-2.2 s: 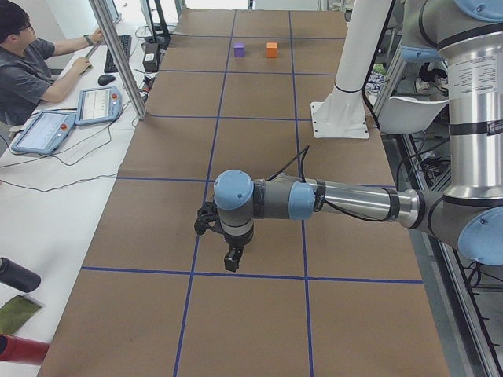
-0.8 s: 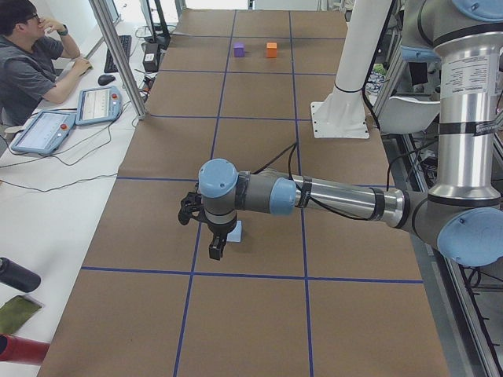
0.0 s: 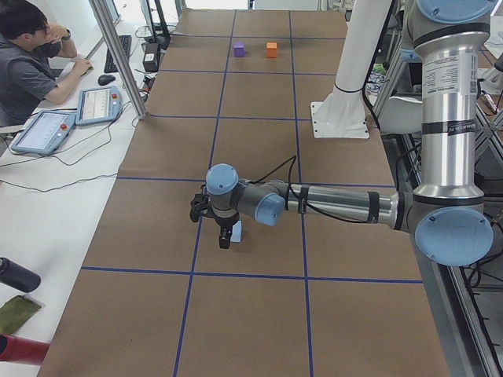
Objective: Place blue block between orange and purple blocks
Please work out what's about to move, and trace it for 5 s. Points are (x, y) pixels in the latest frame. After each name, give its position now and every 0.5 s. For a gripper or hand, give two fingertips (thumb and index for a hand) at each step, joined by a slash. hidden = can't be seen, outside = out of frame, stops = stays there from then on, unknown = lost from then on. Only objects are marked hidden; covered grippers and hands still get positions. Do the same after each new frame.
light blue block: (233, 231) (233, 231) (232, 226) (231, 220) (230, 215) (231, 169) (235, 140) (241, 129) (247, 117) hidden hidden
hand (with wristwatch) on the left: (49, 39)/(45, 29) (40, 39)/(37, 32) (39, 38)/(35, 30) (38, 36)/(34, 28) (37, 35)/(33, 26) (40, 35)/(36, 27) stops
robot's left gripper: (227, 245)/(232, 221) (232, 239)/(236, 218) (232, 242)/(236, 222) (229, 242)/(233, 225) (228, 225)/(230, 213) (225, 176)/(226, 166) (237, 134)/(237, 125) (244, 119)/(245, 112) (246, 118)/(247, 108) (236, 110)/(238, 98) (217, 132)/(223, 119)
robot's right gripper: (250, 8)/(248, 1) (250, 8)/(248, 1) (250, 8)/(248, 1) (250, 8)/(248, 1) (250, 8)/(248, 1) (250, 8)/(248, 1) (250, 8)/(248, 1) (250, 8)/(248, 1) (250, 8)/(248, 2) (247, 9)/(244, 4) (239, 19)/(237, 15)

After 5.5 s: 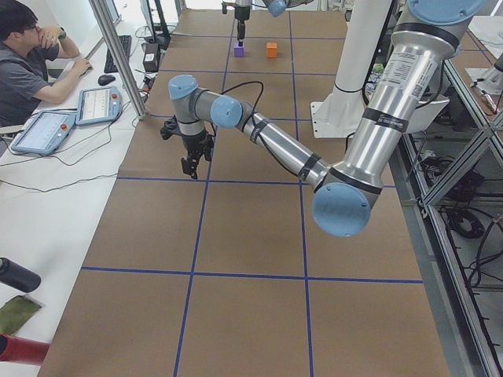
light blue block: hidden hidden (248, 115) (248, 115) (248, 115) (248, 112) (247, 81) (246, 50) (248, 34) (253, 42) (256, 48)
hand (with wristwatch) on the left: (42, 37)/(38, 29) (41, 28)/(36, 20) (40, 20)/(34, 12) (40, 18)/(34, 10) (41, 19)/(34, 11) stops
robot's left gripper: (195, 178)/(208, 162) (194, 240)/(212, 218) (208, 258)/(224, 233) (209, 257)/(225, 232) (212, 256)/(227, 231) (214, 258)/(229, 232) (216, 263)/(229, 237) (217, 264)/(227, 237) stops
robot's right gripper: (240, 47)/(238, 41) (243, 81)/(242, 71) (247, 105)/(245, 94) (248, 115)/(247, 104) (248, 121)/(246, 110) (247, 117)/(246, 110) (243, 84)/(241, 78) (240, 46)/(239, 41) (248, 37)/(247, 33) (251, 46)/(251, 42) (255, 53)/(255, 49)

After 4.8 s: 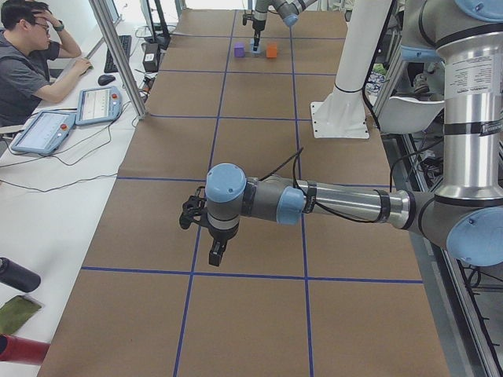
hand (with wristwatch) on the left: (44, 20)/(33, 13) (44, 20)/(32, 11) (44, 19)/(31, 10) (43, 21)/(29, 13) (41, 27)/(26, 26) outside outside outside outside outside outside
robot's left gripper: (217, 261)/(227, 234) (218, 259)/(228, 232) (218, 259)/(228, 232) (219, 260)/(228, 233) (229, 269)/(237, 241) stops
robot's right gripper: (254, 51)/(254, 47) (255, 54)/(255, 48) (256, 43)/(255, 37) (255, 14)/(252, 8) (261, 4)/outside stops

